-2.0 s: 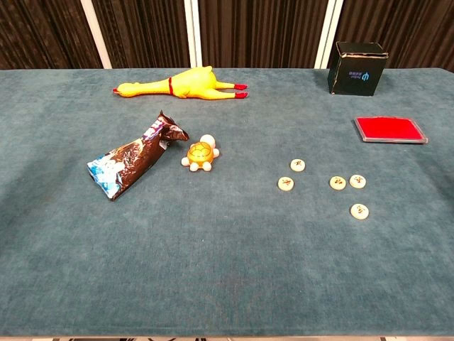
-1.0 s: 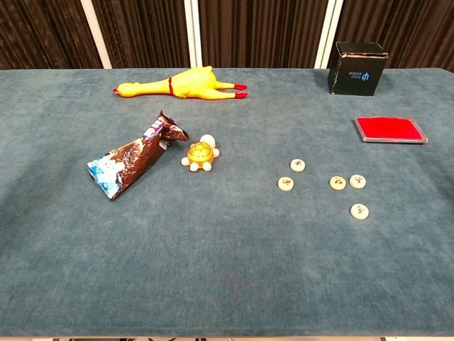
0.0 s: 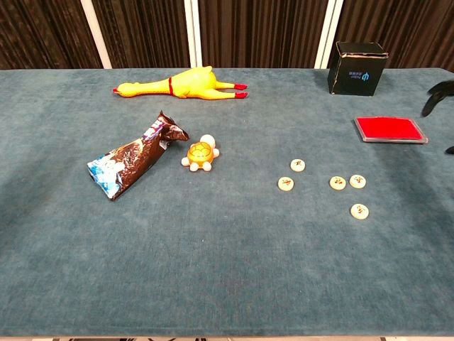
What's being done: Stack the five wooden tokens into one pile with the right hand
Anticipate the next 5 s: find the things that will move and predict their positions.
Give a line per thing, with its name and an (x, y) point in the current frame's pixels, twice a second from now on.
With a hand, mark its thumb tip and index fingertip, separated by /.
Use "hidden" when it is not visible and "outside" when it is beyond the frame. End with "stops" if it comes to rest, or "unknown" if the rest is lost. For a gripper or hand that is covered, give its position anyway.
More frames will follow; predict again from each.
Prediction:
round wooden token with red character: (358, 181) (358, 181) (358, 181) (358, 181) (358, 181) (357, 181) (355, 183) (352, 175) (345, 174) (343, 178) (340, 179)
right robot hand: (446, 151)/(423, 115) (404, 175)/(387, 149) (382, 180)/(370, 158) (369, 185)/(359, 166) (366, 186)/(360, 171) (363, 186)/(358, 174) (359, 188)/(355, 175) (356, 181)/(353, 168) (350, 179)/(345, 167) (347, 183)/(343, 170) (345, 184)/(340, 171)

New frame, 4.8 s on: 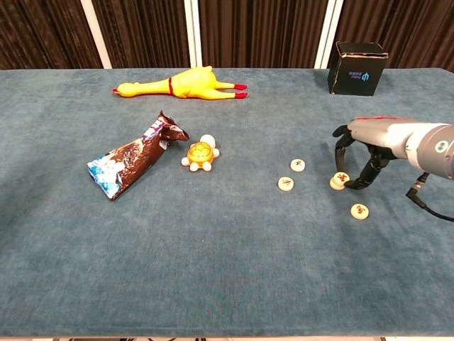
right robot hand: (345, 184)/(341, 171) (343, 184)/(339, 171) (342, 185)/(338, 172) (343, 184)/(339, 171) (343, 183)/(337, 170) (353, 177)/(339, 158) (395, 180)/(373, 153) (401, 218)/(381, 187) (387, 224)/(371, 195) (376, 224)/(364, 199) (371, 223)/(361, 202)

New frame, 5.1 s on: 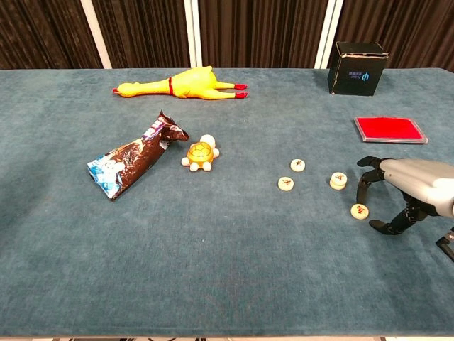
round wooden token with red character: (360, 211) (359, 212) (357, 211) (356, 201) (353, 185) (349, 175) (345, 175) (342, 174) stops
right robot hand: (370, 223)/(360, 203) (366, 221)/(360, 204) (363, 219)/(359, 203) (361, 209)/(356, 194) (358, 193)/(354, 178) (355, 182)/(351, 168) (350, 182)/(347, 167) (347, 181)/(344, 167) (346, 181)/(342, 167) (344, 181)/(339, 167) (342, 177)/(332, 157)

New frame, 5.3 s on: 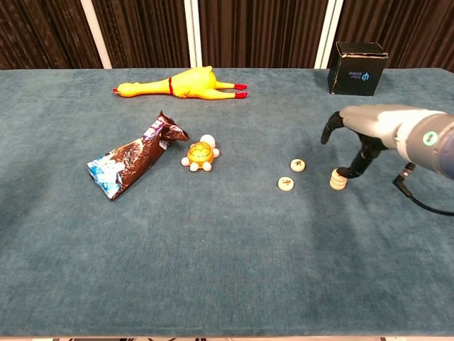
round wooden token with dark character: (298, 165) (298, 165) (298, 165) (297, 165) (296, 167) (293, 169) (288, 167) (291, 154) (318, 148) (345, 158) (347, 166)
right robot hand: (338, 171)/(323, 143) (318, 163)/(309, 140) (309, 168)/(304, 151) (304, 174)/(301, 159) (300, 174)/(297, 161) (294, 175)/(293, 162) (290, 174)/(288, 161) (292, 160)/(290, 147) (321, 155)/(317, 141) (349, 165)/(344, 151) (350, 172)/(345, 158)

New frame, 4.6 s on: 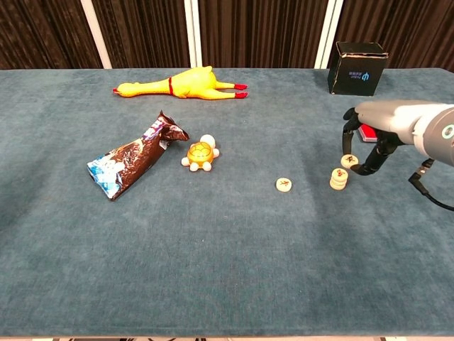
round wooden token with dark character: (349, 161) (346, 167) (340, 170) (339, 171) (341, 169) (341, 171) (340, 172) (340, 172) (340, 172) hidden hidden
right robot hand: (353, 168)/(347, 153) (349, 173)/(344, 159) (342, 178)/(338, 163) (342, 178)/(337, 164) (343, 175)/(339, 162) (343, 177)/(338, 164) (344, 178)/(337, 164) (330, 171)/(318, 147) (307, 182)/(294, 153) (293, 199)/(282, 161) (287, 198)/(283, 170)

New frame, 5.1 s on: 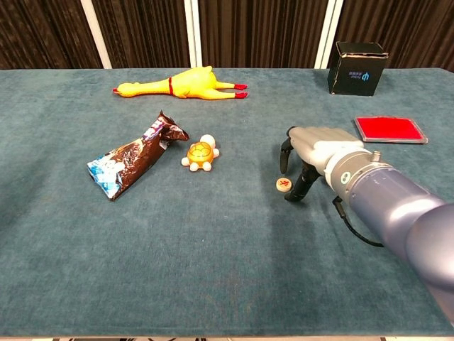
round wooden token with red character: (284, 185) (284, 185) (283, 185) (280, 185) (279, 185) (279, 175) (302, 148) (333, 155) (339, 161) (344, 165) (346, 167)
right robot hand: (286, 197)/(284, 172) (286, 191)/(286, 174) (285, 191)/(286, 178) (283, 191)/(283, 178) (282, 191)/(282, 179) (281, 182)/(281, 168) (306, 154)/(305, 141) (337, 161)/(336, 148) (342, 168)/(341, 154) (348, 171)/(346, 158) (350, 173)/(348, 160)

